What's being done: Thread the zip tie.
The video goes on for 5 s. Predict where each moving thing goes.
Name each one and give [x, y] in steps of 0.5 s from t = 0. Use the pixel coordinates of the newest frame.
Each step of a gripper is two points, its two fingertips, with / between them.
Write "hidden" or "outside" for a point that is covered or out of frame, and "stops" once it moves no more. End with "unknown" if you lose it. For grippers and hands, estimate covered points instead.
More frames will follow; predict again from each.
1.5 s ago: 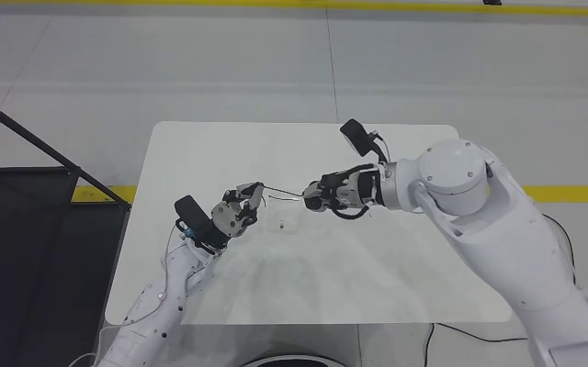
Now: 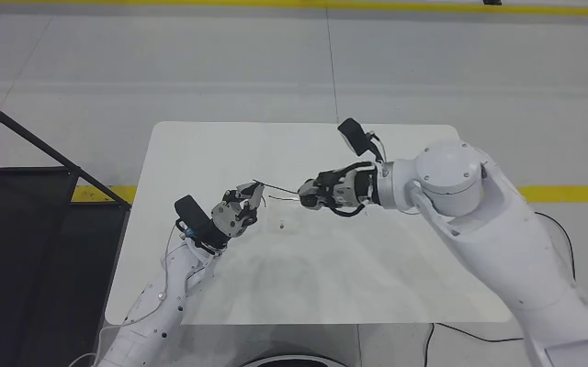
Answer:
black zip tie: [278, 188] [281, 195] [283, 201] [284, 199] [283, 195] [283, 191] [287, 192] [291, 193] [292, 203] [285, 204] [279, 208]
black zip tie: [264, 197] [264, 195] [264, 192] [265, 192] [266, 192] [267, 192] [260, 191] [253, 190] [249, 207] stops
robot's left gripper: [261, 182]/[262, 182] [261, 182]/[262, 182] [262, 175]/[262, 176] [266, 174]/[266, 175] [266, 174]/[266, 175] [266, 174]/[266, 175] [266, 174]/[266, 175] [249, 171]/[250, 171] [244, 196]/[245, 196] [250, 199]/[250, 199] [250, 199]/[250, 199]
robot's right gripper: [299, 191]/[299, 191] [305, 194]/[305, 194] [305, 203]/[305, 203] [303, 206]/[303, 207] [303, 198]/[303, 199] [303, 197]/[303, 197] [305, 196]/[306, 197] [309, 196]/[310, 197] [313, 207]/[314, 207] [305, 207]/[305, 207] [300, 209]/[300, 209]

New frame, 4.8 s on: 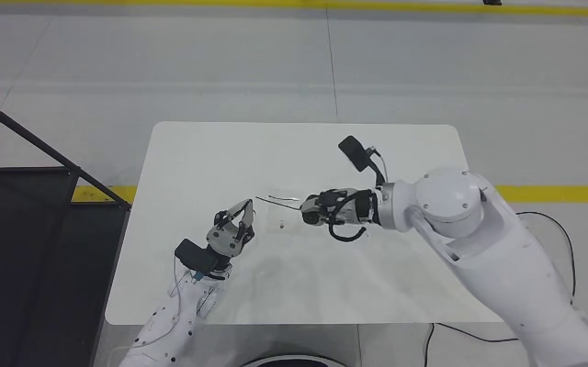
black zip tie: [280, 205] [278, 212] [275, 211] [272, 208] [270, 208] [267, 207] [267, 201] [267, 196] [265, 195] [264, 200] [264, 204]
robot's right gripper: [301, 207]/[301, 207] [299, 215]/[300, 215] [295, 210]/[295, 210] [293, 209]/[293, 209] [288, 206]/[288, 207] [285, 203]/[285, 204] [284, 202]/[285, 202] [283, 194]/[283, 194] [281, 199]/[281, 199] [282, 205]/[282, 205] [283, 206]/[283, 207]

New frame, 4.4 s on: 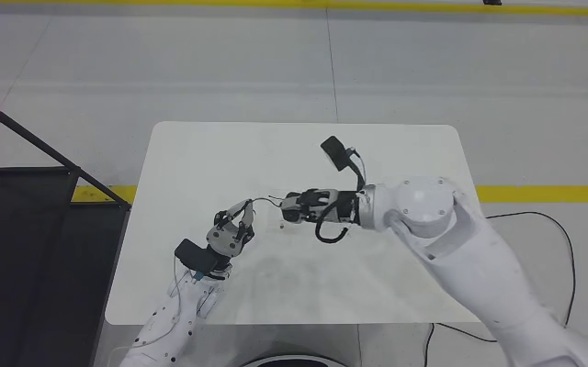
black zip tie: [264, 199] [264, 204] [264, 204] [272, 198] [277, 205] stops
robot's right gripper: [281, 204]/[281, 204] [282, 206]/[283, 206] [282, 205]/[282, 205] [292, 201]/[293, 202] [297, 207]/[297, 207] stops

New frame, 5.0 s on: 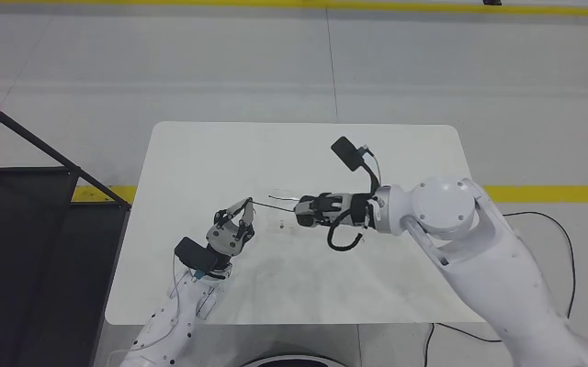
black zip tie: [275, 207] [273, 207] [272, 207] [270, 206] [268, 205] [265, 205] stops
robot's right gripper: [295, 209]/[295, 209] [292, 208]/[293, 208] [290, 209]/[291, 209] [289, 208]/[290, 208] [288, 209]/[289, 209] [286, 208]/[286, 209] [282, 206]/[282, 206] [280, 202]/[281, 202] [276, 198]/[276, 198] [276, 183]/[301, 206] [291, 178]/[313, 207]

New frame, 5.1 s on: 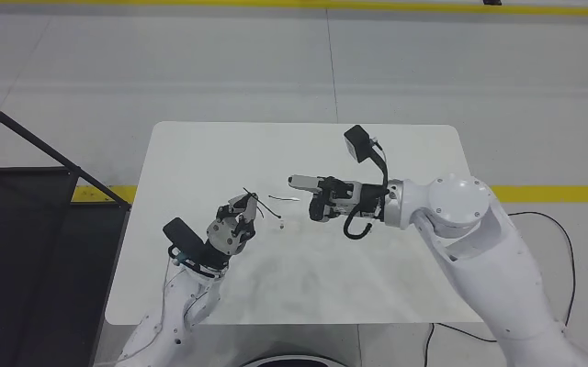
black zip tie: [262, 204] [253, 192] [254, 191] [254, 185] [257, 185] [256, 183] [255, 183] [255, 178] [254, 161] [253, 175] [253, 189]
black zip tie: [257, 206] [261, 202] [263, 202] [266, 199] [269, 200] [268, 199] [267, 198] [269, 198] [279, 198] [285, 207] [289, 218]
robot's left gripper: [254, 192]/[254, 192] [251, 185]/[251, 185] [251, 183]/[251, 183] [257, 179]/[257, 179] [259, 180]/[260, 180] [257, 177]/[257, 178] [257, 177]/[258, 177] [253, 174]/[259, 179] [227, 180]/[248, 206] [227, 183]/[223, 198] [251, 196]/[245, 204]
robot's right gripper: [291, 178]/[313, 207] [301, 206]/[306, 207] [299, 210]/[306, 204] [284, 209]/[294, 196] [272, 205]/[281, 197] [269, 208]/[277, 201] [272, 205]/[273, 204] [274, 207]/[274, 207] [284, 205]/[284, 205] [301, 222]/[301, 222] [306, 228]/[306, 228]

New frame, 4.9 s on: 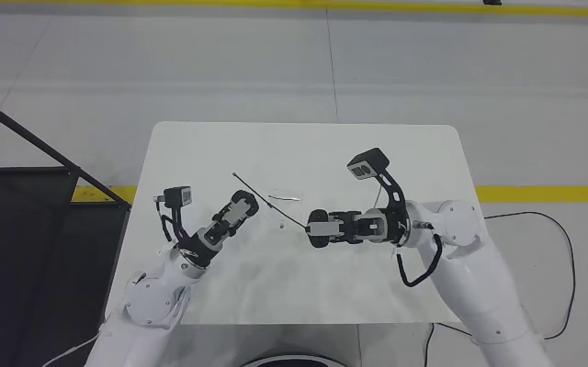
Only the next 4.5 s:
black zip tie: [253, 190] [253, 186] [252, 183] [251, 181] [245, 186] [243, 189] [242, 190] [243, 190] [252, 194] [277, 210]
black zip tie: [289, 218] [289, 216] [288, 214] [286, 212] [280, 215] [277, 216] [276, 218] [276, 218] [280, 218] [298, 217]
robot's left gripper: [251, 195]/[245, 204] [223, 180]/[221, 207] [216, 193]/[263, 242] [211, 199]/[276, 248] [216, 200]/[255, 220] [236, 204]/[261, 218] [244, 203]/[268, 215] [250, 204]/[264, 212] [256, 208]/[257, 209] [263, 224]/[264, 224]
robot's right gripper: [306, 228]/[306, 228] [306, 227]/[306, 227] [306, 221]/[306, 221] [301, 223]/[301, 223] [295, 224]/[295, 224] [294, 226]/[294, 226] [293, 227]/[293, 227] [293, 227]/[292, 227] [295, 225]/[294, 225] [320, 213]/[320, 214]

